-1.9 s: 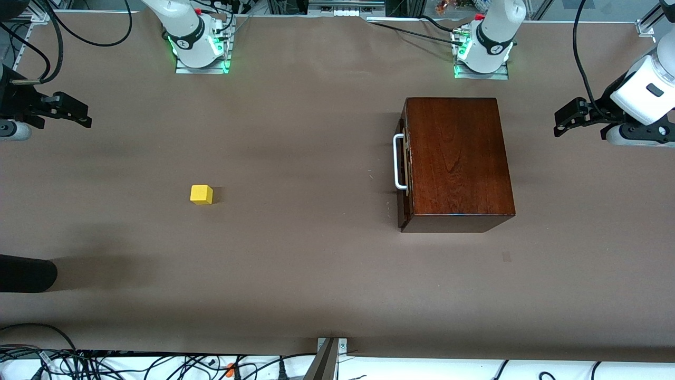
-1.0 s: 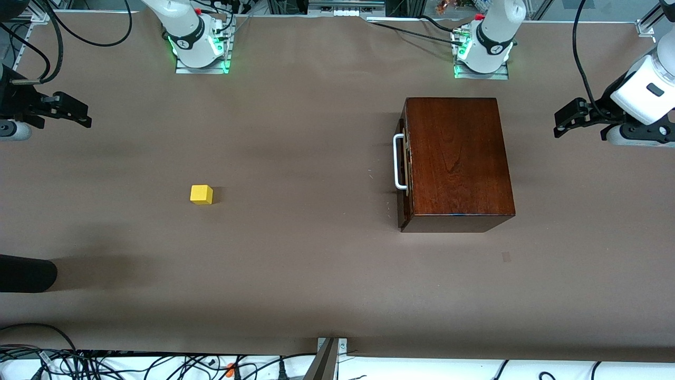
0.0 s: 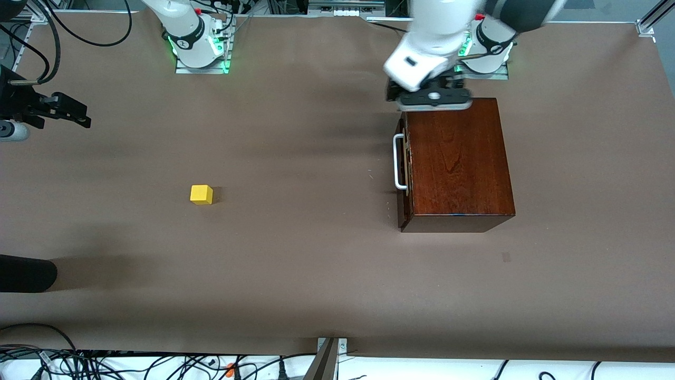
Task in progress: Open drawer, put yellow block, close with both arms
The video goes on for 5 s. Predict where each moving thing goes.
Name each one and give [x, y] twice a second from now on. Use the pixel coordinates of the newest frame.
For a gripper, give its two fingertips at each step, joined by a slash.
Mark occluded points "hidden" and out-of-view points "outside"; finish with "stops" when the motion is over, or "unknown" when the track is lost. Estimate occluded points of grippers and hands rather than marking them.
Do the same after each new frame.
wooden drawer with white handle: [442, 163] [442, 163] [442, 163] [442, 163] [442, 163] [442, 163] [430, 163] [420, 163] [408, 163] [394, 163] [385, 163]
robot's left gripper: [401, 107]/[441, 106] [370, 129]/[404, 127] [367, 149]/[399, 148] [369, 155]/[399, 155] [370, 158]/[400, 158] [368, 158]/[397, 158] [356, 157]/[384, 157] [346, 158]/[374, 157] [334, 158]/[362, 157] [319, 158]/[347, 157] [310, 155]/[338, 155]

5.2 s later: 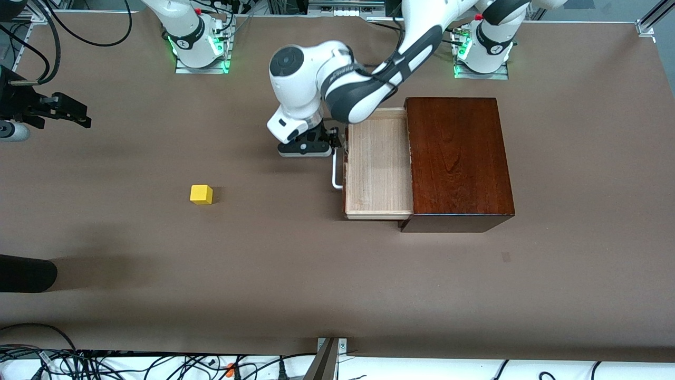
yellow block: [201, 194] [201, 194] [201, 194] [201, 194] [201, 194] [201, 194] [201, 194] [200, 195] [200, 191] [238, 173] [309, 145]
robot's left gripper: [302, 151]/[332, 151] [326, 139]/[361, 137] [397, 157]/[435, 151] [471, 148]/[512, 148] [540, 131]/[584, 133] [552, 131]/[596, 136] [557, 132]/[602, 136] stops
robot's right gripper: [44, 124]/[87, 124] [44, 124]/[87, 124] [54, 130]/[95, 129] [120, 170]/[154, 166] [158, 188]/[188, 186] [180, 196]/[208, 194] [186, 196]/[213, 194] [196, 199]/[211, 198] [185, 197]/[202, 197] [228, 177]/[245, 181] [301, 144]/[315, 156]

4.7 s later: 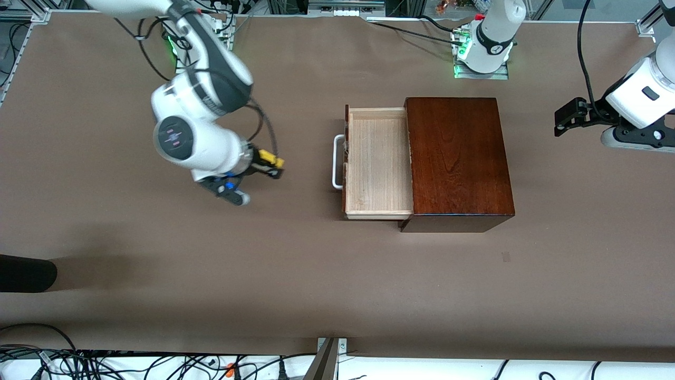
yellow block: [271, 161] [345, 130] [365, 132] [368, 139] stops
robot's left gripper: [558, 132]/[603, 136] [557, 132]/[602, 136] [555, 132]/[600, 136] [555, 132]/[600, 136] [555, 132]/[600, 136] [553, 131]/[598, 136] [529, 130]/[571, 138] [446, 124]/[483, 142] [360, 112]/[377, 144] [331, 114]/[328, 143] [335, 135]/[329, 162]
robot's right gripper: [264, 163]/[279, 171] [337, 129]/[348, 143] [363, 128]/[371, 142] [363, 136]/[370, 150] [364, 133]/[373, 154] [341, 129]/[355, 156] [278, 140]/[302, 164] [181, 165]/[216, 178] [84, 155]/[124, 152] [31, 122]/[75, 118] [28, 121]/[71, 119]

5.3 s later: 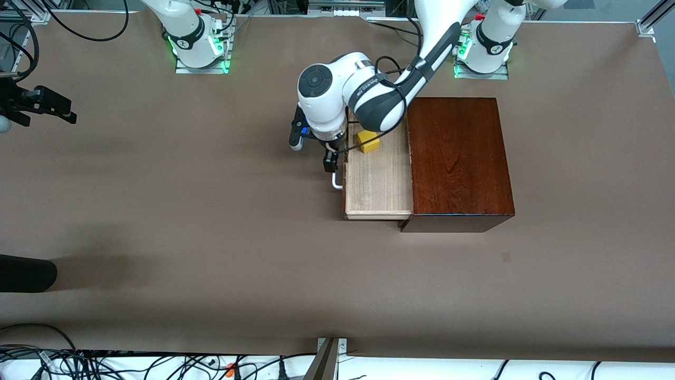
yellow block: [368, 139] [371, 139] [373, 138] [379, 139] [390, 140] hidden hidden hidden hidden hidden hidden
wooden drawer with white handle: [382, 163] [384, 162] [386, 161] [391, 162] [402, 162] [415, 163] [430, 163] [439, 163] stops
robot's left gripper: [339, 141]/[334, 168] [345, 142]/[341, 169] [347, 140]/[344, 168] [358, 138]/[357, 167] [362, 137]/[363, 165] [372, 137]/[373, 165] [391, 136]/[394, 165] [401, 135]/[406, 164] [389, 133]/[398, 160] [372, 124]/[399, 142] [455, 138]/[497, 148]

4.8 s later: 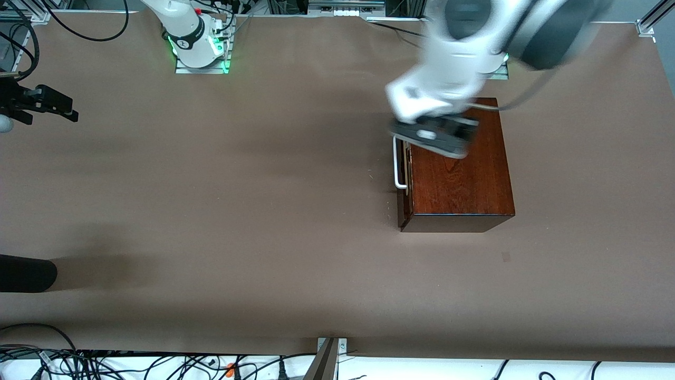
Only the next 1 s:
robot's left gripper: [415, 128]/[454, 142] [494, 140]/[539, 145] [549, 137]/[593, 140]

